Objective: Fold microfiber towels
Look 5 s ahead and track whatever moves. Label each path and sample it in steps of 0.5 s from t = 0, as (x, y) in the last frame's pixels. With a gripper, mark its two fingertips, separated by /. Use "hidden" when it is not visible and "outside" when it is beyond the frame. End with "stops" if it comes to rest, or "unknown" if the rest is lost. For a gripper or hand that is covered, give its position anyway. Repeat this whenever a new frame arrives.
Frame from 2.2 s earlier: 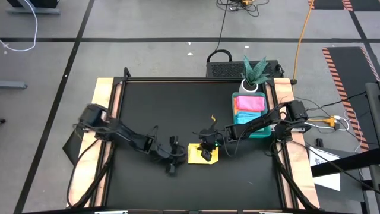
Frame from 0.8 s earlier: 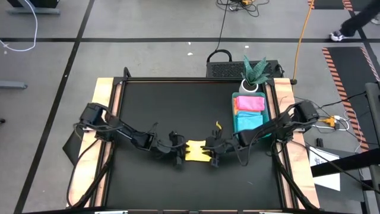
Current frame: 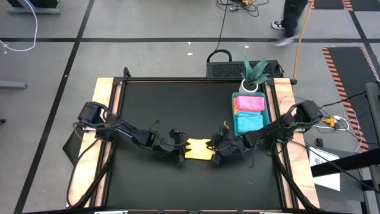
yellow microfiber towel: (199, 149) (199, 147) (201, 146) (202, 146) (202, 146) (202, 147) (206, 156) (231, 123) (249, 104) (247, 113) (252, 119)
left gripper: (192, 150)/(191, 144) (190, 142)/(190, 140) (189, 142)/(188, 140) (189, 142)/(188, 140) (189, 142)/(188, 140) (188, 142)/(188, 140) (183, 143)/(183, 140) stops
right gripper: (207, 148)/(206, 143) (203, 147)/(205, 143) (208, 150)/(205, 143) (204, 151)/(209, 144) (202, 150)/(208, 144) (202, 150)/(207, 145) (208, 158)/(210, 153) (231, 128)/(231, 123) (247, 109)/(246, 105) (242, 117)/(245, 114) (248, 122)/(249, 118)

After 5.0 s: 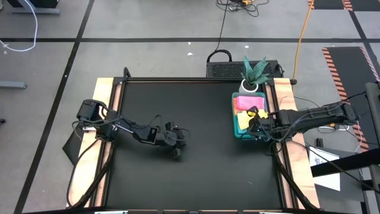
right gripper: (248, 122)/(249, 118) (240, 131)/(247, 123) (236, 125)/(238, 122) (247, 129)/(252, 129) (250, 128)/(257, 130) (248, 124)/(254, 128) (244, 121)/(250, 126) (244, 122)/(250, 127) (245, 123)/(249, 129) (242, 124)/(246, 129) (239, 124)/(243, 130)

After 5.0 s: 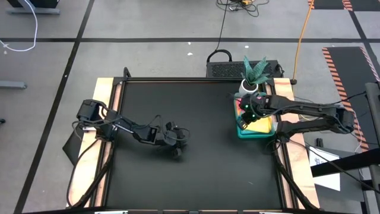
left gripper: (183, 144)/(183, 142) (183, 144)/(183, 142) (184, 144)/(184, 142) (184, 144)/(184, 142) (184, 144)/(184, 142) (183, 139)/(183, 137) (170, 131)/(170, 130) (153, 127)/(153, 125) (147, 129)/(147, 127) stops
right gripper: (239, 124)/(243, 130) (239, 124)/(243, 130) (240, 126)/(244, 131) (242, 124)/(247, 130) (243, 123)/(247, 128) (238, 127)/(240, 129) (235, 140)/(235, 139) (237, 145)/(237, 143) (239, 142)/(239, 141) stops

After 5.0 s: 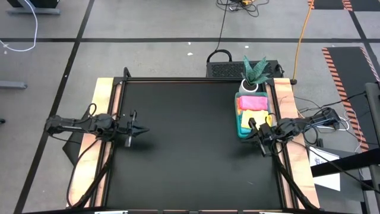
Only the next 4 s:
right gripper: (240, 141)/(240, 139) (241, 138)/(241, 137) (241, 136)/(241, 135) (239, 134)/(239, 132) (238, 125)/(238, 123) (238, 123)/(238, 121) stops

